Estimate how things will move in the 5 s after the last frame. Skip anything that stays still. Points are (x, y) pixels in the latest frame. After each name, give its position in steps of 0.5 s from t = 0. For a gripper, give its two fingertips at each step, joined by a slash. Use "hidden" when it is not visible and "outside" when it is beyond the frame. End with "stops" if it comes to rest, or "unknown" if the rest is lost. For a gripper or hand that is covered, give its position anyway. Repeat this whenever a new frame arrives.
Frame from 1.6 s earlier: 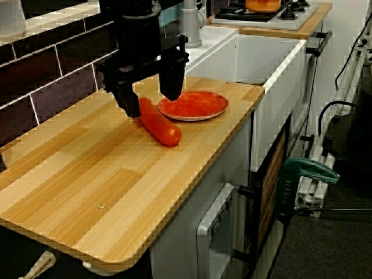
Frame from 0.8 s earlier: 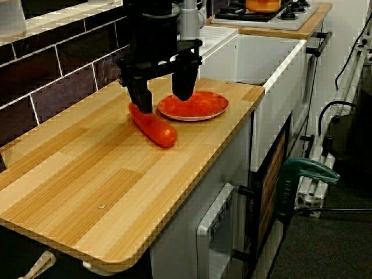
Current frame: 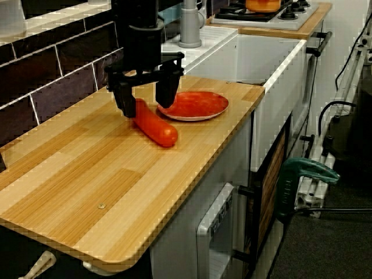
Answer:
red sausage: (153, 124) (155, 124) (156, 124) (157, 115) (156, 100) (176, 63) (203, 56) (205, 76) (196, 90) (189, 102) (188, 102)
black gripper: (130, 116)/(166, 106) (136, 123)/(167, 113) (141, 130)/(169, 120) (142, 123)/(168, 113) (139, 106)/(166, 96) (160, 69)/(188, 63) (187, 61)/(214, 58) (188, 80)/(217, 76) (177, 93)/(210, 88) (168, 102)/(204, 95) (171, 92)/(207, 85)

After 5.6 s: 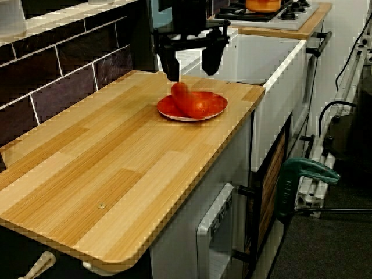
red sausage: (188, 102) (186, 102) (187, 103) (185, 102) (157, 103) (128, 103) (122, 127) (123, 151) (125, 155) stops
black gripper: (174, 80)/(210, 74) (171, 106)/(206, 99) (173, 121)/(204, 112) (175, 120)/(200, 109) (147, 123)/(173, 110) (119, 126)/(147, 110) (110, 146)/(139, 129) (103, 165)/(135, 145) (92, 158)/(128, 134) (84, 174)/(123, 149) (80, 206)/(120, 181)

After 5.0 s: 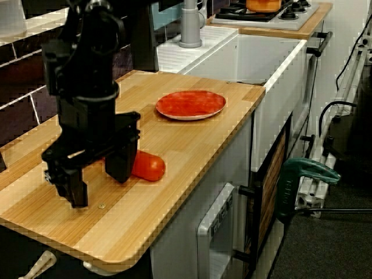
red sausage: (127, 157) (140, 147) (153, 138) (163, 131) (171, 126) (179, 121) (180, 120) (180, 120) (177, 118) (170, 115) (175, 90)
black gripper: (80, 206)/(120, 181) (92, 183)/(129, 160) (104, 161)/(139, 138) (122, 139)/(154, 118) (142, 119)/(172, 100) (163, 99)/(190, 83) (169, 107)/(192, 90) (171, 122)/(191, 103) (169, 130)/(186, 110) (163, 127)/(178, 110) (166, 102)/(183, 88)

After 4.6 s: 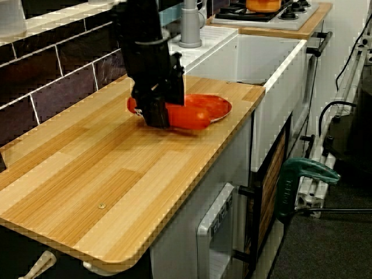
red sausage: (169, 114) (177, 85) (186, 55) (191, 57) (194, 79) (197, 101) (199, 105) (202, 105) stops
black gripper: (162, 127)/(176, 110) (167, 96)/(185, 82) (172, 66)/(194, 55) (174, 65)/(200, 56) (173, 83)/(203, 75) (173, 102)/(207, 94) (150, 111)/(186, 99) (123, 118)/(159, 101) (95, 125)/(131, 102) (127, 101)/(165, 85) (161, 87)/(199, 77)

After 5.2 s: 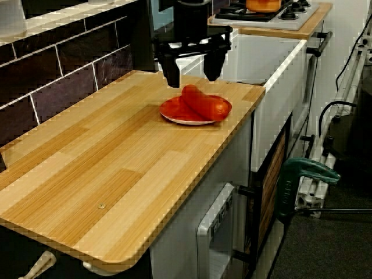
red sausage: (204, 105) (204, 105) (206, 104) (208, 99) (192, 77) (171, 76) (150, 76) (136, 85) (128, 99) stops
black gripper: (174, 86)/(212, 80) (185, 95)/(221, 91) (193, 104)/(225, 100) (195, 105)/(219, 100) (179, 85)/(203, 80) (158, 83)/(182, 83) (137, 82)/(160, 86) (125, 84)/(154, 88) (119, 88)/(159, 87) (124, 90)/(164, 90) (126, 91)/(165, 93)

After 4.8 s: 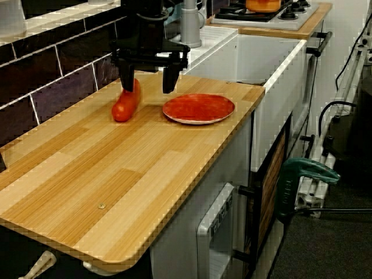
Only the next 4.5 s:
red sausage: (128, 99) (128, 99) (128, 99) (134, 99) (141, 94) (144, 91) (138, 99) (134, 110) (139, 128) (144, 145)
black gripper: (128, 91)/(167, 92) (123, 91)/(162, 94) (117, 91)/(156, 95) (119, 100)/(156, 104) (127, 100)/(158, 102) (131, 99)/(159, 98) (123, 109)/(152, 103) (117, 121)/(147, 110) (121, 139)/(147, 122) (124, 156)/(147, 135)

